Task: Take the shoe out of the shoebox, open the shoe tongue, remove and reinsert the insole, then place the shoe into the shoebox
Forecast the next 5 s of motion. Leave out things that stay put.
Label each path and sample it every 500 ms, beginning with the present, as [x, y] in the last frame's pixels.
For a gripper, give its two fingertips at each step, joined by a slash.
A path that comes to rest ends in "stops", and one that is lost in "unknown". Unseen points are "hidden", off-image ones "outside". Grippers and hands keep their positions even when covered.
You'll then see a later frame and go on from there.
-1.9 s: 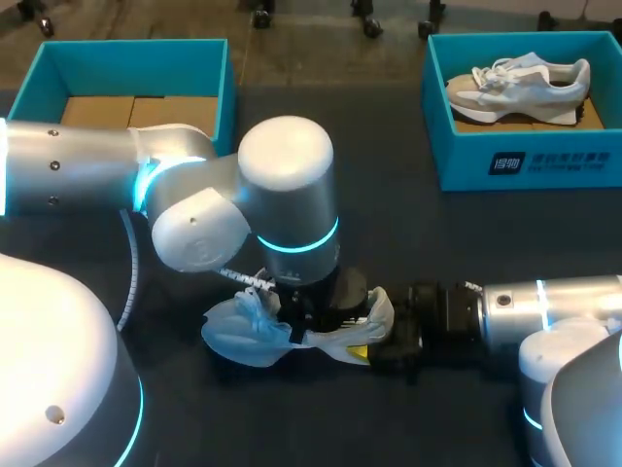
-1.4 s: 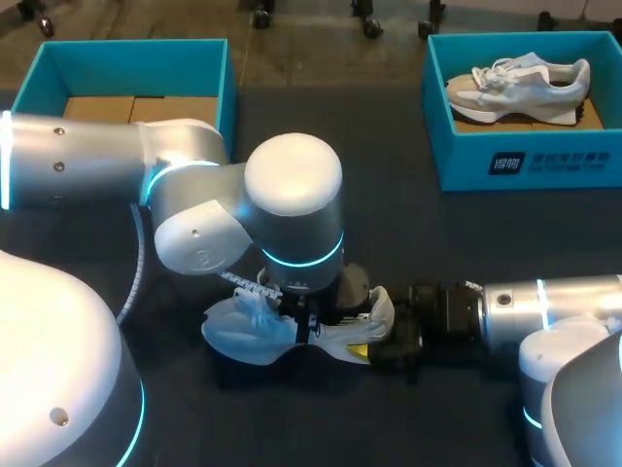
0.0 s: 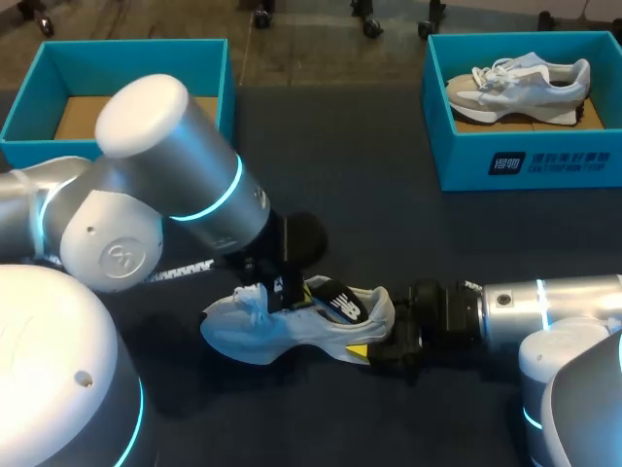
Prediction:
robot's left gripper: [305, 300]/[305, 301] [299, 296]/[299, 297] [300, 295]/[300, 296] [311, 287]/[310, 306] [318, 283]/[314, 306] [327, 285]/[321, 307] [335, 284]/[325, 306] [339, 290]/[328, 314] [345, 296]/[332, 320] [350, 300]/[336, 323] [348, 294]/[339, 311]

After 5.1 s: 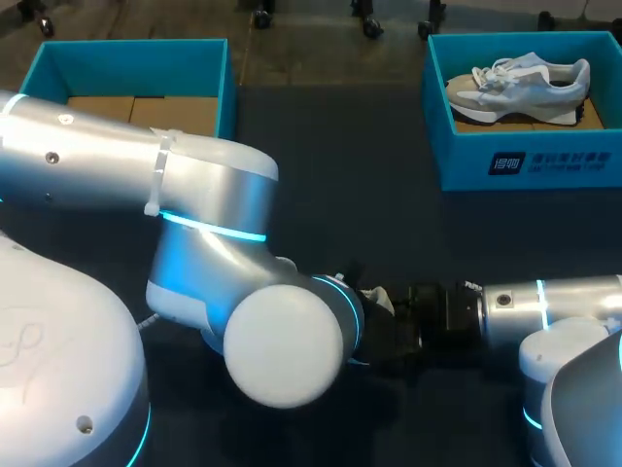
robot's left gripper: [347, 296]/[342, 306] [348, 287]/[347, 290] [347, 280]/[347, 283] [346, 277]/[347, 279] [353, 275]/[354, 278] [358, 277]/[359, 280] [379, 285]/[379, 287] [376, 280]/[381, 305] [358, 281]/[362, 314] [348, 285]/[351, 316] [356, 286]/[358, 313]

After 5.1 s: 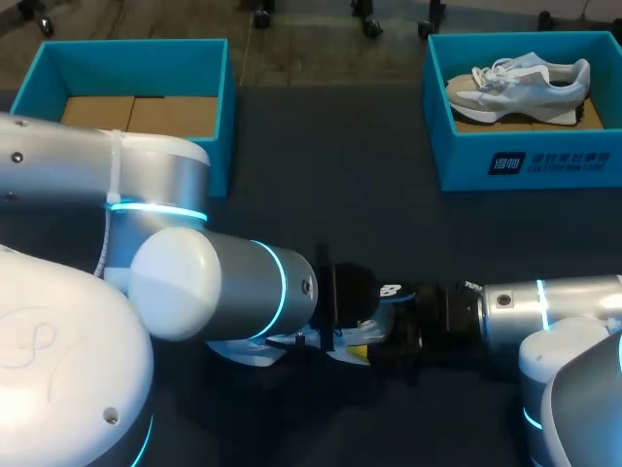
blue and black insole: [330, 307] [332, 300] [348, 294] [370, 275] [398, 232] [408, 197] [413, 175] [393, 125] [365, 111] [337, 98] [315, 93]
robot's left gripper: [356, 286]/[358, 312] [359, 291]/[359, 295] [372, 289]/[372, 293] [403, 268]/[404, 271] [443, 219]/[443, 222] [444, 189]/[443, 192] [449, 161]/[449, 164] [424, 106]/[424, 108] [412, 80]/[412, 82] [361, 65]/[360, 67] [341, 60]/[341, 62]

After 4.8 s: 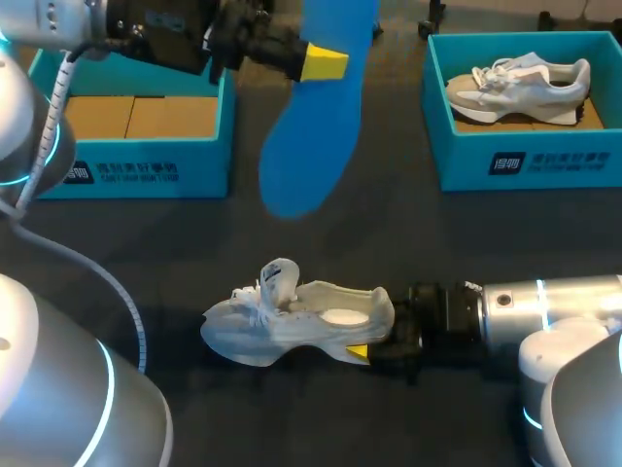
blue and black insole: [320, 90] [312, 101] [308, 115] [308, 115] [308, 115] [308, 115] [308, 115] [303, 111] [297, 106] [292, 101] [289, 102]
robot's left gripper: [345, 62]/[345, 64] [333, 70]/[332, 72] [332, 82]/[332, 83] [332, 82]/[332, 83] [332, 82]/[332, 83] [332, 82]/[332, 83] [332, 82]/[332, 83] [332, 82]/[332, 83] [332, 71]/[332, 73] [310, 63]/[310, 65] [307, 65]/[307, 67]
robot's right gripper: [347, 349]/[351, 310] [347, 349]/[351, 310] [347, 349]/[351, 310] [360, 348]/[364, 303] [377, 333]/[380, 288] [380, 332]/[382, 286] [371, 330]/[377, 286] [378, 333]/[382, 286] [376, 324]/[379, 278] [361, 303]/[361, 257] [345, 303]/[346, 259]

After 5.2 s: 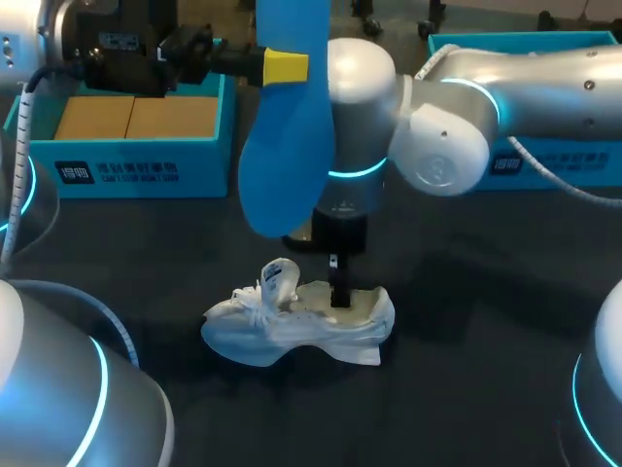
white sneaker: [297, 324] [298, 321] [302, 318] [306, 316] [307, 308] [307, 297] [315, 289] [327, 278] [325, 282] [320, 288] [320, 293]
robot's right gripper: [341, 308]/[342, 265] [341, 304]/[342, 284] [339, 296]/[339, 294] [359, 296]/[359, 294] [344, 293]/[345, 291] [352, 297]/[353, 296] [358, 298]/[360, 297] [355, 302]/[357, 302] [350, 309]/[352, 309] [346, 315]/[348, 315] [344, 321]/[346, 321]

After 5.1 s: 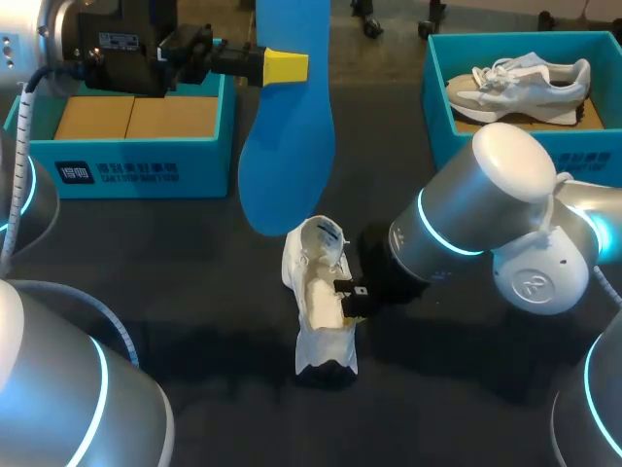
blue and black insole: [289, 102] [289, 102] [289, 102] [289, 102] [289, 102] [289, 102] [289, 102] [290, 94] [294, 72] [302, 83] [314, 115]
robot's left gripper: [307, 65]/[307, 67] [307, 65]/[307, 67] [307, 65]/[307, 67] [307, 65]/[307, 67] [307, 65]/[307, 67] [307, 65]/[307, 66] [307, 65]/[307, 67] [304, 57]/[304, 59] [309, 49]/[308, 53] [323, 85]/[322, 89] [326, 112]/[325, 116]
robot's right gripper: [345, 321]/[347, 321] [320, 310]/[355, 313] [338, 287]/[379, 299] [344, 263]/[378, 281] [359, 228]/[380, 256] [370, 213]/[386, 243] [374, 187]/[387, 222] [369, 175]/[377, 211] stops

